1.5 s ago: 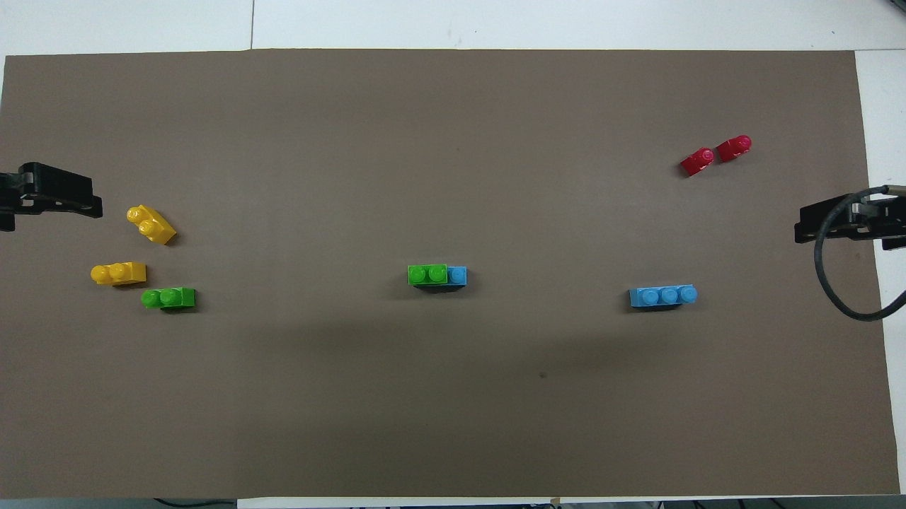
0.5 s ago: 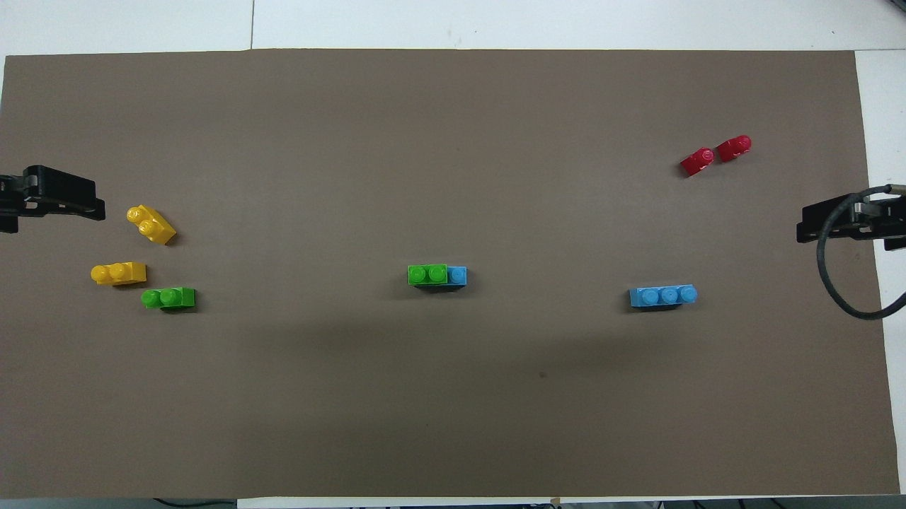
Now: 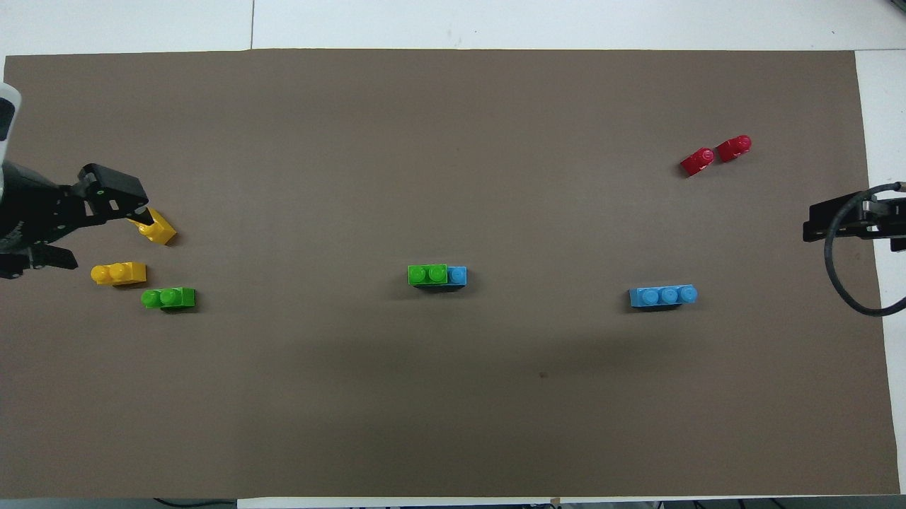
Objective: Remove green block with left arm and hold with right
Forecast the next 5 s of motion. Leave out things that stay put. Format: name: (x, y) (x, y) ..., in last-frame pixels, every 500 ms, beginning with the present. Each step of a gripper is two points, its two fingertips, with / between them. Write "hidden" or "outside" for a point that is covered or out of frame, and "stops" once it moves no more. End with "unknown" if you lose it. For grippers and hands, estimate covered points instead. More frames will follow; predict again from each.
robot's left gripper: (137, 217)/(64, 255) (162, 211)/(97, 260) (162, 211)/(97, 260) (174, 204)/(115, 260) (174, 204)/(115, 260) (176, 200)/(122, 259) (179, 197)/(128, 258) (179, 197)/(128, 258) (183, 193)/(137, 258) stops
robot's right gripper: (893, 241)/(810, 232) (892, 243)/(810, 223) (804, 275)/(750, 218) (711, 291)/(688, 222) (648, 287)/(639, 222) (606, 286)/(606, 225) (578, 296)/(577, 237) (576, 300)/(571, 241) (573, 301)/(568, 242) (568, 305)/(562, 246) (564, 307)/(558, 248)

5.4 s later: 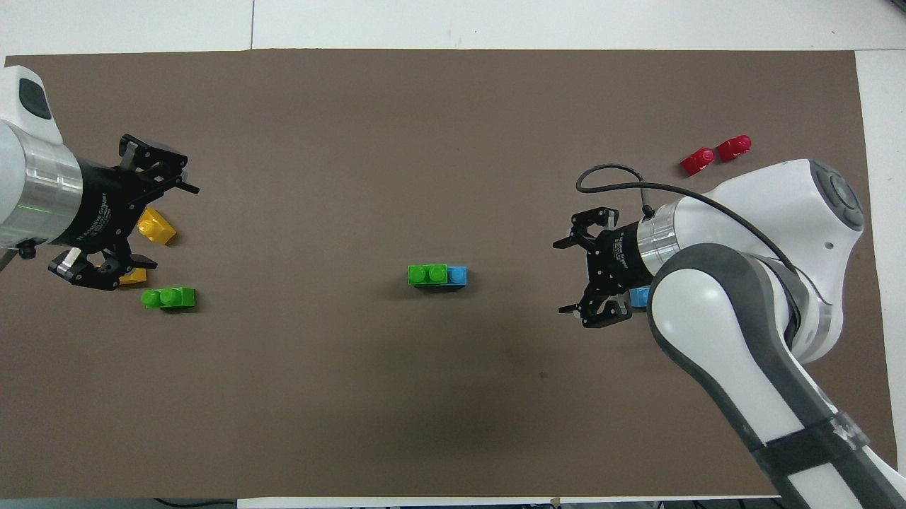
robot's left gripper: (187, 189)/(149, 258) (188, 188)/(152, 258) (188, 188)/(152, 258) (191, 186)/(160, 258) (191, 186)/(163, 259) (191, 186)/(163, 259) (217, 190)/(207, 266) (245, 206)/(243, 282) (244, 206)/(244, 282) (295, 233)/(300, 305) (342, 249)/(353, 314)

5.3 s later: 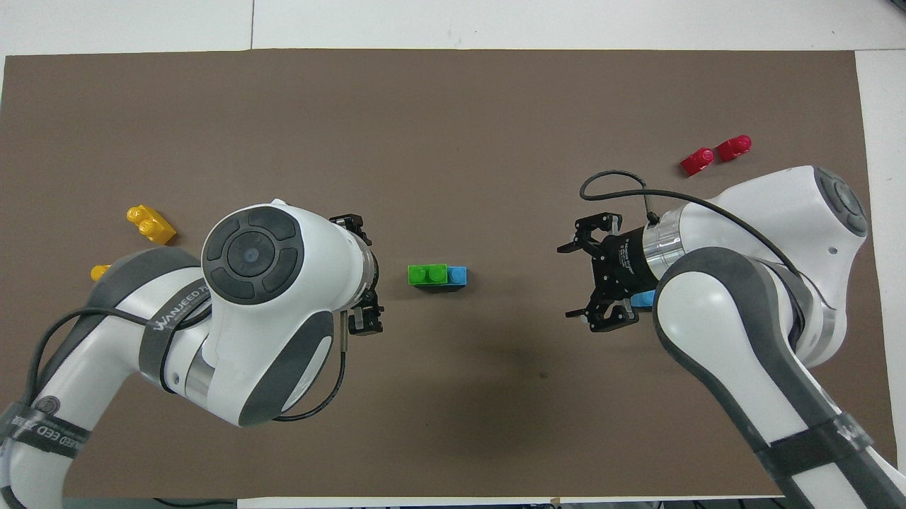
robot's left gripper: (362, 245)/(374, 306) (374, 236)/(389, 293) (400, 247)/(415, 301) (411, 254)/(425, 306) stops
robot's right gripper: (570, 312)/(562, 253) (567, 307)/(561, 251) (527, 300)/(526, 246) (503, 301)/(505, 250) (484, 307)/(483, 256) (473, 306)/(469, 255) (467, 295)/(462, 245) (466, 287)/(461, 238) (457, 292)/(453, 243) (454, 285)/(451, 249) (454, 274)/(453, 256)

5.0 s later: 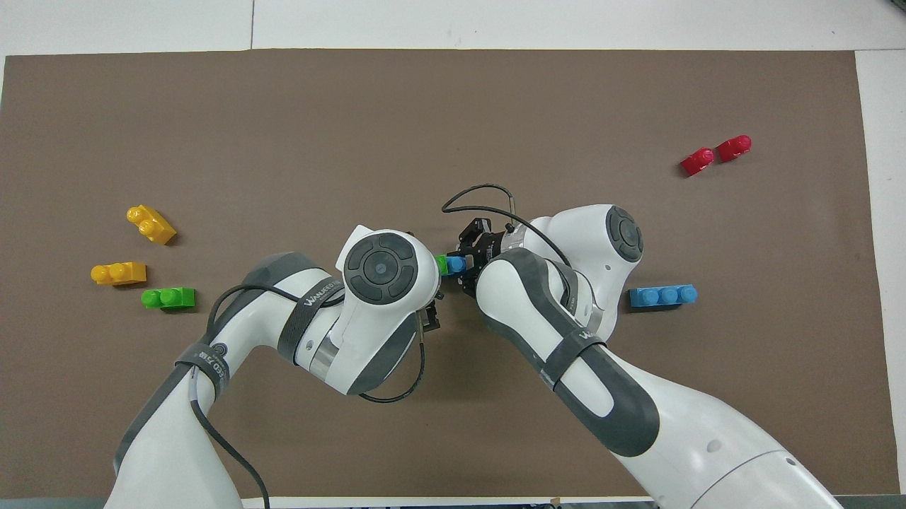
green block: (428, 264) (429, 262) (429, 262) (428, 261) (424, 253) (408, 248) (348, 251) (249, 256) (164, 265) (160, 266) (179, 254)
blue block: (437, 267) (439, 264) (439, 264) (438, 264) (437, 261) (440, 256) (490, 228) (572, 202) (625, 204) (641, 209) (648, 214)
robot's left gripper: (413, 256)/(428, 305) (413, 253)/(429, 302) (415, 253)/(430, 297) (415, 256)/(421, 274) (410, 250)/(416, 268) (392, 236)/(400, 257) (353, 241)/(355, 264) (237, 236)/(225, 259) (153, 246)/(132, 259) (176, 245)/(156, 254) (178, 236)/(160, 246)
robot's right gripper: (454, 274)/(452, 256) (455, 272)/(454, 254) (455, 272)/(454, 254) (455, 272)/(453, 254) (450, 267)/(449, 248) (454, 267)/(453, 249) (486, 242)/(485, 223) (595, 208)/(592, 188) (636, 212)/(633, 194) (657, 218)/(654, 200) (659, 224)/(656, 207)

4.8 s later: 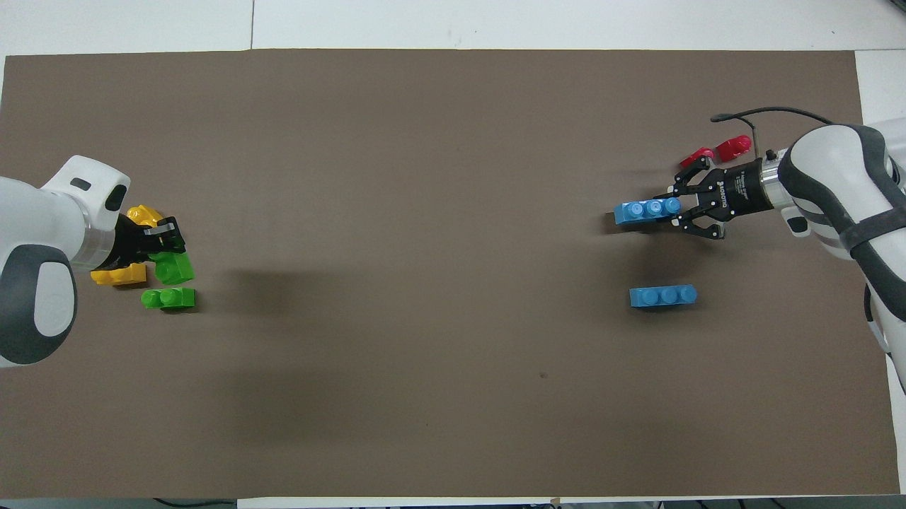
green block: (171, 266) (187, 241) (204, 240) (210, 239) stops
robot's left gripper: (180, 241)/(160, 249) (184, 221)/(171, 236) (200, 224)/(190, 240) (205, 224)/(196, 240) (210, 201)/(184, 243) (190, 174)/(153, 214) (141, 155)/(83, 186) (97, 183)/(22, 202) (74, 217)/outside (107, 233)/(29, 238) (109, 243)/(32, 248)
robot's right gripper: (659, 223)/(656, 205) (658, 225)/(655, 207) (659, 227)/(655, 205) (674, 229)/(667, 181) (732, 227)/(716, 165) (789, 227)/(745, 170) (855, 227)/(779, 198) (880, 215)/(797, 212) (894, 219)/(809, 215) (896, 231)/(810, 228) (896, 233)/(810, 230)

